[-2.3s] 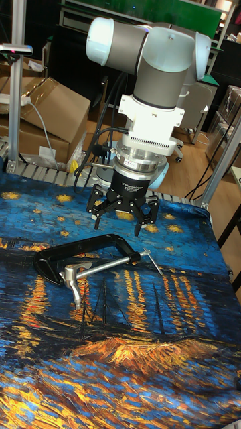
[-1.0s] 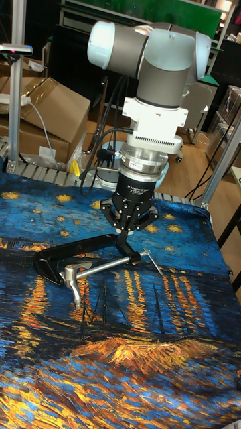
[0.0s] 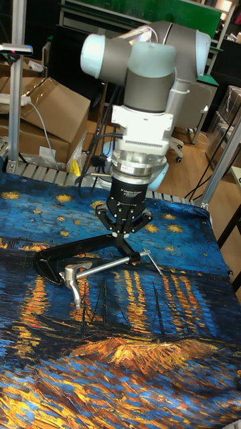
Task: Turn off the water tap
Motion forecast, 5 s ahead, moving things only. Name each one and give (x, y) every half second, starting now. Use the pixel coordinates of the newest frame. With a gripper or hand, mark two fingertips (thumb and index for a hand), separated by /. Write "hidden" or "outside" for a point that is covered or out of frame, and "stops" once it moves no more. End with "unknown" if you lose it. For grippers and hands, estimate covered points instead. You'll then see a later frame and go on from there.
silver water tap: (75, 282) (75, 282) (75, 282) (75, 282) (75, 282) (75, 283) (76, 284) (76, 285) (77, 287) (78, 290) (78, 290)
black C-clamp: (90, 258) (90, 258) (90, 258) (90, 258) (90, 258) (90, 258) (90, 259) (90, 260) (90, 261) (90, 262) (90, 263)
black two-finger gripper: (117, 247)/(120, 247) (116, 247)/(119, 248) (116, 248)/(119, 248) (108, 245)/(111, 245) (94, 252)/(97, 252) (85, 259)/(88, 260) (84, 263)/(87, 264) (84, 267)/(87, 268) (84, 271)/(87, 271) (86, 274)/(89, 274) (88, 274)/(91, 274)

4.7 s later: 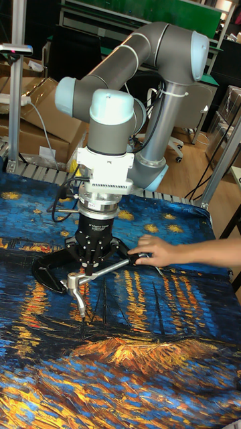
black two-finger gripper: (87, 275)/(90, 276) (88, 273)/(91, 273) (90, 270)/(93, 270) (91, 271)/(94, 271) (92, 274)/(95, 275) (91, 278)/(94, 278) (87, 283)/(90, 283) (86, 284)/(89, 284) (84, 272)/(87, 273) (82, 253)/(85, 253) (80, 242)/(83, 243)
hand on the right: outside outside (193, 276)/(187, 280) (192, 276)/(187, 281) (191, 275)/(188, 281) (190, 275)/(188, 281) (190, 275)/(188, 281) (190, 275)/(188, 281) (190, 274)/(187, 279) (191, 272)/(185, 276) (154, 272)/(140, 279)

